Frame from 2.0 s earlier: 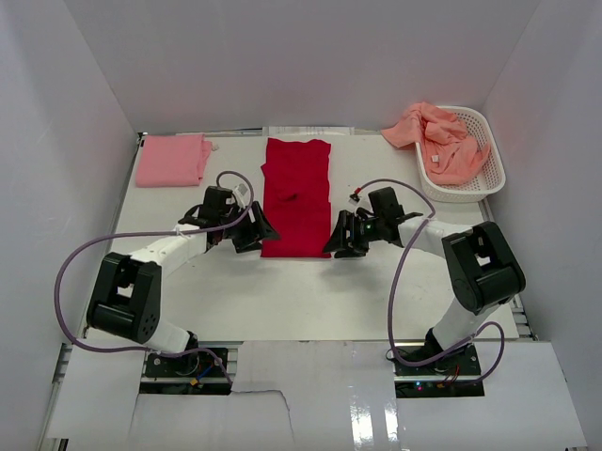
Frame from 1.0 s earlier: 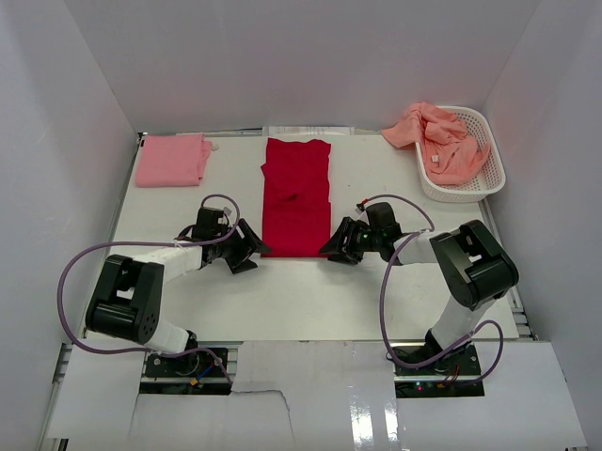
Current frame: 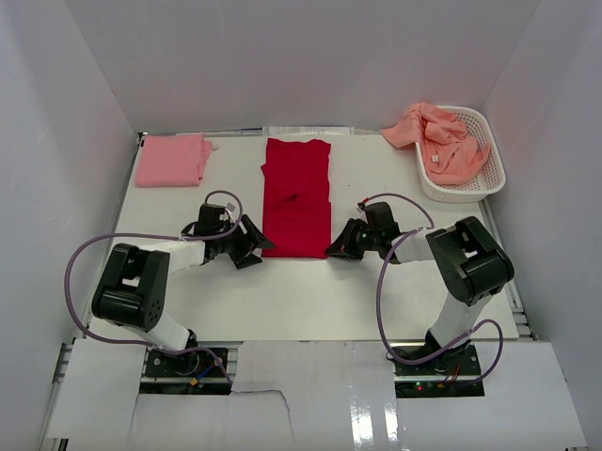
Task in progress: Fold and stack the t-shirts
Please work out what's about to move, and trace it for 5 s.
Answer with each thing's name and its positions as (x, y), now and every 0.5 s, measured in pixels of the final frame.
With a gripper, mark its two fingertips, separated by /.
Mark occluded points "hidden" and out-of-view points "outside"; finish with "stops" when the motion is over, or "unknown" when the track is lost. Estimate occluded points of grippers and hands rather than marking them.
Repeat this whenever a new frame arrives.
red t-shirt: (296, 199) (296, 199) (296, 199) (296, 199) (296, 199) (296, 200) (295, 206) (295, 224) (294, 228) (294, 218) (293, 209)
robot's left gripper: (261, 260)/(275, 246) (258, 258)/(270, 247) (260, 257)/(272, 246) (262, 256)/(269, 249) (263, 255)/(268, 249) (265, 252)/(265, 252) (265, 259)/(265, 259) (263, 284)/(263, 284) (264, 283)/(264, 283) (264, 257)/(264, 257) (262, 214)/(262, 214)
robot's right gripper: (326, 252)/(326, 252) (326, 252)/(326, 252) (326, 252)/(326, 252) (326, 252)/(326, 252) (325, 252)/(325, 252) (325, 252)/(325, 252) (325, 255)/(325, 255) (331, 277)/(331, 277) (331, 285)/(331, 285) (323, 253)/(323, 253) (320, 219)/(320, 219)

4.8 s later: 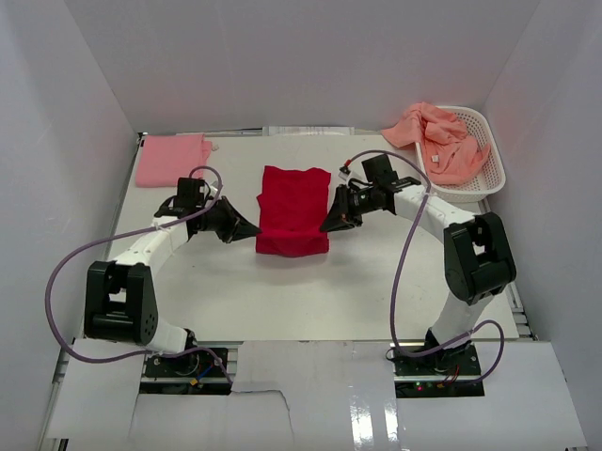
red t-shirt: (293, 211) (293, 205) (293, 198) (294, 187) (295, 176) (296, 175) (297, 183) (303, 233) (303, 259) (303, 257) (303, 250)
robot's left gripper: (261, 231)/(261, 231) (264, 198)/(264, 198) (266, 183)/(266, 183) (268, 165)/(268, 165) (270, 155)/(270, 155) (271, 164)/(271, 164) (273, 181)/(273, 181) (282, 229)/(282, 229) (270, 255)/(270, 255) (272, 239)/(272, 239) (269, 230)/(269, 230)
robot's right gripper: (320, 230)/(320, 230) (321, 206)/(321, 206) (320, 190)/(320, 190) (322, 174)/(322, 174) (326, 161)/(326, 161) (322, 165)/(322, 165) (324, 185)/(324, 185) (329, 235)/(329, 235) (336, 260)/(336, 260) (336, 246)/(336, 246) (337, 239)/(337, 239)

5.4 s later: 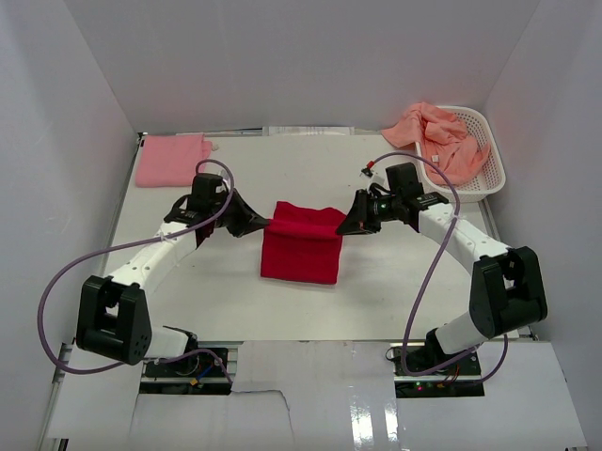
red t-shirt: (303, 243) (302, 239) (301, 240) (299, 241) (299, 241) (297, 241) (296, 241) (292, 243) (289, 247) (290, 249) (294, 250)
robot's left gripper: (267, 222)/(267, 222) (267, 217)/(267, 217) (263, 224)/(263, 224) (259, 239)/(259, 239) (255, 252)/(255, 252) (254, 257)/(254, 257) (253, 265)/(253, 265) (253, 270)/(253, 270) (253, 277)/(253, 277) (254, 279)/(254, 279) (258, 278)/(258, 278)
robot's right gripper: (337, 232)/(337, 232) (337, 229)/(337, 229) (329, 251)/(329, 251) (323, 267)/(323, 267) (321, 268)/(321, 268) (320, 249)/(320, 249) (316, 241)/(316, 241) (314, 233)/(314, 233) (313, 233)/(313, 233) (320, 240)/(320, 240) (332, 265)/(332, 265)

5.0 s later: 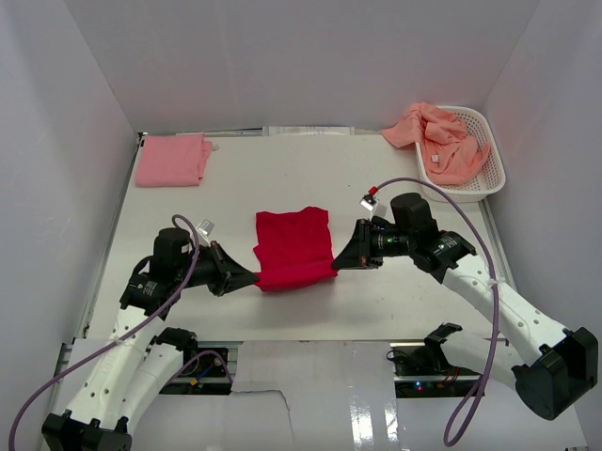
red t-shirt: (294, 250) (293, 251) (293, 253) (293, 251) (291, 249) (290, 248) (290, 245) (290, 242) (288, 235) (284, 234) (280, 241)
robot's left gripper: (258, 278)/(258, 278) (258, 278)/(258, 278) (258, 277)/(258, 277) (258, 274)/(258, 274) (255, 251)/(255, 251) (251, 234)/(251, 234) (256, 215)/(256, 215) (262, 206)/(262, 206) (262, 196)/(262, 196) (245, 212)/(245, 212) (245, 250)/(245, 250)
robot's right gripper: (332, 264)/(332, 264) (333, 282)/(333, 282) (335, 285)/(335, 285) (327, 271)/(327, 271) (327, 248)/(327, 248) (328, 236)/(328, 236) (326, 220)/(326, 220) (321, 210)/(321, 210) (322, 204)/(322, 204) (310, 233)/(310, 233) (292, 269)/(292, 269)

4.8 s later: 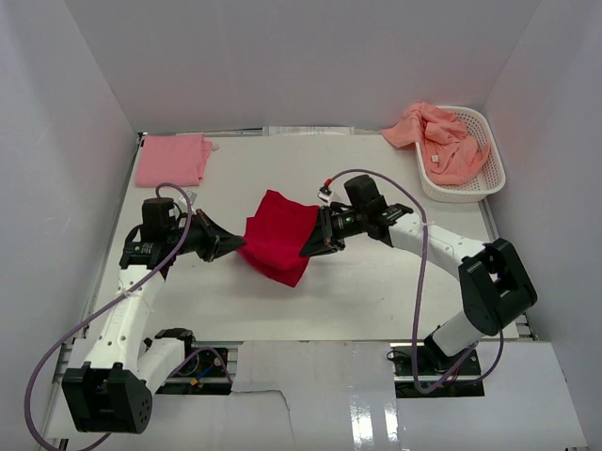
red t-shirt: (281, 238) (279, 246) (284, 260) (289, 277) (288, 283) (286, 277) (285, 272) (283, 267) (283, 264) stops
robot's left gripper: (245, 241)/(245, 241) (244, 262)/(244, 262) (244, 281)/(244, 281) (249, 319)/(249, 319) (249, 338)/(249, 338) (245, 312)/(245, 312) (247, 301)/(247, 301) (245, 270)/(245, 270) (245, 252)/(245, 252) (248, 241)/(248, 241) (251, 238)/(251, 238)
robot's right gripper: (299, 254)/(299, 254) (290, 285)/(290, 285) (311, 308)/(311, 308) (335, 328)/(335, 328) (339, 341)/(339, 341) (331, 319)/(331, 319) (332, 299)/(332, 299) (323, 272)/(323, 272) (323, 257)/(323, 257) (320, 251)/(320, 251) (318, 241)/(318, 241)

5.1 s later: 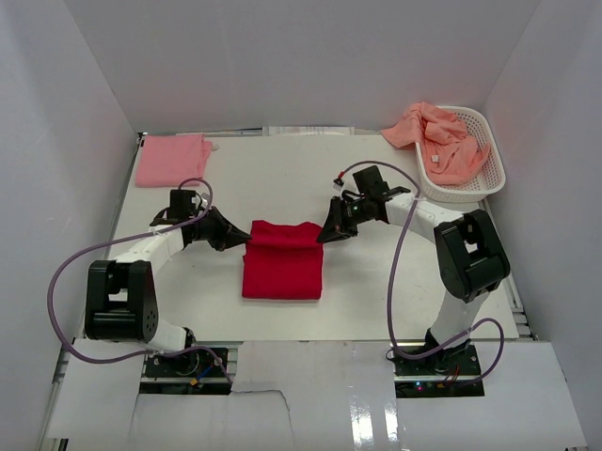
red t-shirt: (283, 260) (283, 254) (282, 249) stops
robot's left gripper: (251, 237)/(251, 237) (252, 227)/(252, 227) (243, 230)/(256, 211) (235, 209)/(249, 192) (262, 212)/(262, 212) (281, 217)/(281, 217) (281, 222)/(281, 222) (293, 223)/(293, 223) (292, 261)/(292, 261) (293, 271)/(293, 271) (285, 252)/(285, 252)
robot's right gripper: (318, 241)/(318, 241) (319, 236)/(319, 236) (315, 225)/(324, 227) (320, 201)/(329, 201) (298, 227)/(298, 227) (287, 223)/(287, 223) stops

